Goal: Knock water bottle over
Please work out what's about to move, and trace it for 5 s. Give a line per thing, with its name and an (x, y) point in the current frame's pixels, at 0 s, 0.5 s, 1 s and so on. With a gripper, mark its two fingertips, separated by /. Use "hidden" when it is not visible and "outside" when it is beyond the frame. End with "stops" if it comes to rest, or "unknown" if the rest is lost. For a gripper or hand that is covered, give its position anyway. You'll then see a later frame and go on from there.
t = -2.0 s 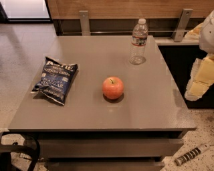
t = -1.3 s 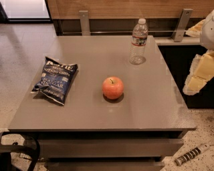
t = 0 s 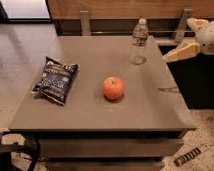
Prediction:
clear plastic water bottle: (139, 43) (139, 43) (139, 43) (139, 43) (139, 43) (139, 43) (139, 43) (139, 42) (138, 41) (137, 41) (141, 38)
robot gripper: (164, 59)/(189, 21) (160, 53)/(183, 22) (158, 50)/(181, 23) (152, 50)/(173, 26) (145, 50)/(165, 30) (138, 51)/(156, 32) (132, 49)/(147, 33) (133, 45)/(142, 36) (132, 44)/(140, 36) (131, 44)/(139, 36) (135, 42)/(142, 33)

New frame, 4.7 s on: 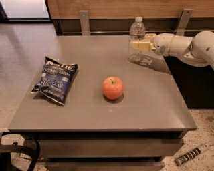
clear plastic water bottle: (136, 41) (143, 36) (149, 31) (151, 30) (151, 32) (148, 37) (145, 42) (141, 47) (138, 50) (136, 52) (136, 52)
robot gripper: (131, 44)/(138, 36) (136, 40)/(144, 31) (142, 36)/(149, 27) (144, 35)/(150, 26) (144, 37)/(150, 28) (141, 42)/(146, 33) (138, 47)/(143, 38) (135, 51)/(139, 42) (132, 55)/(137, 46) (130, 57)/(135, 48) (130, 58)/(135, 47)

